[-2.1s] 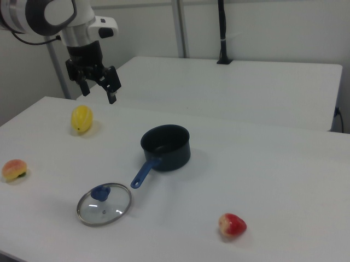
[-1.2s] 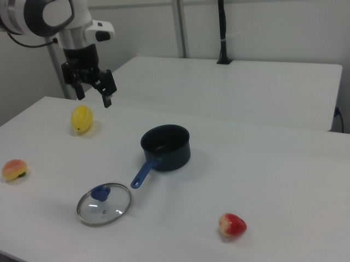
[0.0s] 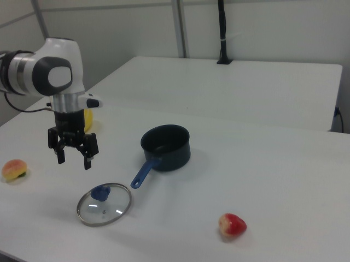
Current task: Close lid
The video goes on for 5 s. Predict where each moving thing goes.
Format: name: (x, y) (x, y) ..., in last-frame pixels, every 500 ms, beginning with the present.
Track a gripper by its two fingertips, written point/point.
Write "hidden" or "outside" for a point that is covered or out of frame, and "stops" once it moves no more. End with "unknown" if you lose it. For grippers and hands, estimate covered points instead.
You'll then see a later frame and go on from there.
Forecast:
glass lid with blue knob: (104, 204) (104, 204) (104, 204) (104, 204) (104, 204) (103, 204) (95, 199) (86, 194) (85, 184) (104, 160) (123, 137)
gripper: (88, 169)/(63, 164) (97, 182)/(74, 178) (104, 187)/(82, 183) (108, 190)/(87, 187) (112, 193)/(90, 190) (113, 198)/(94, 196) (111, 199)/(96, 197) (99, 199)/(83, 199) (83, 174)/(67, 173) (87, 134)/(70, 132) (119, 116)/(104, 112)

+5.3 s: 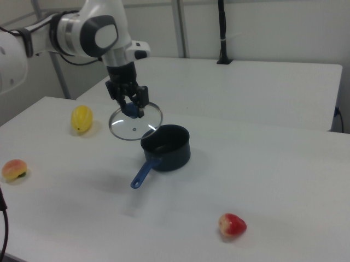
glass lid with blue knob: (136, 121) (149, 125) (158, 129) (160, 135) (162, 136) (163, 137) stops
gripper: (142, 118)/(127, 113) (156, 123)/(142, 119) (165, 125)/(151, 122) (166, 131)/(152, 129) (167, 131)/(153, 129) (169, 134)/(155, 132) (173, 133)/(153, 131) (169, 119)/(150, 117) (136, 108)/(119, 101) (103, 107)/(85, 98) (110, 107)/(85, 102)

